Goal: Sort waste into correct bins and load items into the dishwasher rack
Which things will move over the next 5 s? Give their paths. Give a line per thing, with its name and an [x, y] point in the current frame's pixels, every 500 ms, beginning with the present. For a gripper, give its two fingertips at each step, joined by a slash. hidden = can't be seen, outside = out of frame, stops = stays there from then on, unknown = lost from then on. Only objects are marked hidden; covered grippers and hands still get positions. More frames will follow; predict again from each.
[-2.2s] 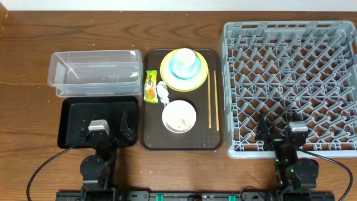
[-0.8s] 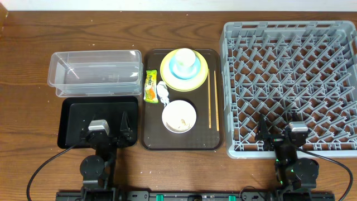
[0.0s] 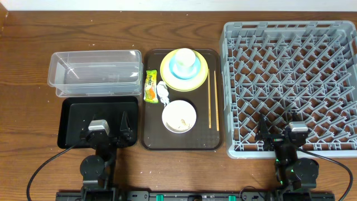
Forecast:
robot's left gripper: [96, 115]/[125, 113] [96, 115]/[125, 113] [96, 115]/[125, 113] [99, 114]/[127, 113] [98, 102]/[129, 104] [107, 78]/[126, 75] [137, 86]/[143, 86] [144, 84]/[154, 83] [151, 88]/[159, 88] stops

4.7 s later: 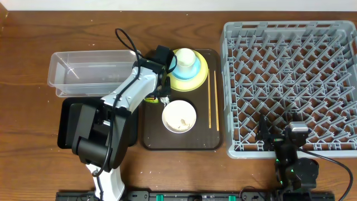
yellow-green snack wrapper: [151, 87] [151, 87] [152, 87] [153, 87] [152, 82] hidden hidden [96, 77] [96, 77] hidden [95, 77]
robot's left gripper: [153, 91]/[160, 91] [153, 91]/[159, 91] [154, 92]/[159, 92] [157, 92]/[158, 92] [154, 84]/[155, 84] [145, 60]/[145, 60] [93, 58]/[93, 58] [92, 69]/[97, 60] [93, 66]/[104, 45] [130, 84]/[137, 79] [146, 87]/[155, 84]

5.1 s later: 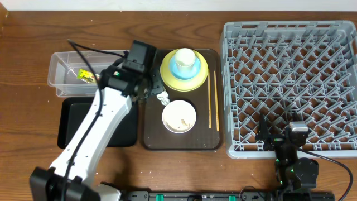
crumpled white tissue: [162, 94] [162, 94] [162, 94] [162, 94] [162, 95] [158, 94] [140, 82] [123, 70] [120, 72] [119, 73] hidden
robot's left gripper: [148, 86]/[157, 84] [153, 89]/[164, 86] [155, 87]/[167, 84] [156, 88]/[168, 85] [157, 94]/[168, 92] [162, 93]/[162, 93] [152, 73]/[153, 73] [114, 59]/[114, 58] [109, 66]/[119, 61] [116, 71]/[128, 65] [157, 103]/[167, 102]

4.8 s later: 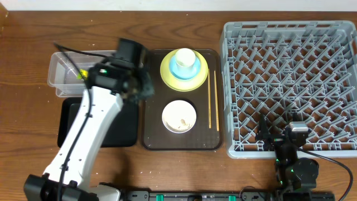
white bowl: [179, 116] hidden hidden [179, 116] [179, 116] [176, 116] [164, 116] stops
rice and food scraps: [179, 119] hidden hidden hidden hidden hidden [164, 118] stops
robot's left gripper: [139, 92]/[149, 90] [182, 110]/[191, 111] [196, 112]/[204, 114] [194, 117]/[201, 119] [193, 117]/[199, 119] [189, 116]/[195, 118] [176, 116]/[181, 118] [177, 115]/[183, 115] [179, 113]/[185, 113] [174, 111]/[180, 111] [175, 114]/[181, 114]

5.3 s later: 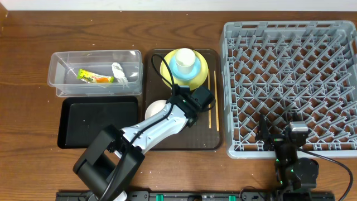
white bowl: [162, 116] [162, 116] [162, 116] [161, 116] [160, 117] [157, 110] [134, 103] [112, 106] [105, 106] [107, 104] [108, 102]
rice and food scraps: [162, 118] [162, 118] [162, 118] [161, 119] [160, 119] hidden hidden [105, 111] [101, 113] [103, 118] [107, 123]
robot's left gripper: [176, 114]/[181, 114] [175, 116]/[179, 116] [175, 116]/[179, 116] [175, 117]/[178, 117] [176, 117]/[177, 117] [178, 108]/[178, 108] [150, 97]/[150, 97] [119, 93]/[120, 92] [106, 94]/[107, 93] [100, 94]/[100, 94] [103, 93]/[103, 92]

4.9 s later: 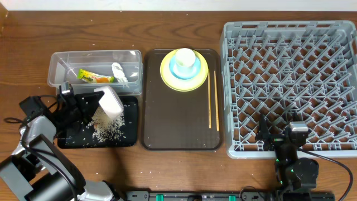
white bowl: [109, 102] [104, 103] [102, 104] [117, 107] [138, 112] [165, 118] [175, 118] [185, 114] [181, 113] stops
robot's left gripper: [103, 93]/[103, 93] [96, 94]/[95, 94] [94, 95]/[94, 94] [105, 96]/[105, 96] [143, 101]/[143, 101] [179, 113]/[180, 113] [186, 113]/[191, 113] [179, 108]/[188, 109] [143, 100]/[154, 98] [97, 103]/[114, 93] [89, 111]/[111, 97]
robot's right gripper: [262, 114]/[292, 114] [262, 114]/[292, 114] [262, 114]/[292, 114] [262, 114]/[292, 114] [262, 114]/[292, 114] [262, 114]/[292, 114] [262, 114]/[292, 114] [262, 114]/[292, 114] [263, 113]/[294, 112] [267, 106]/[299, 105] [240, 87]/[263, 87]

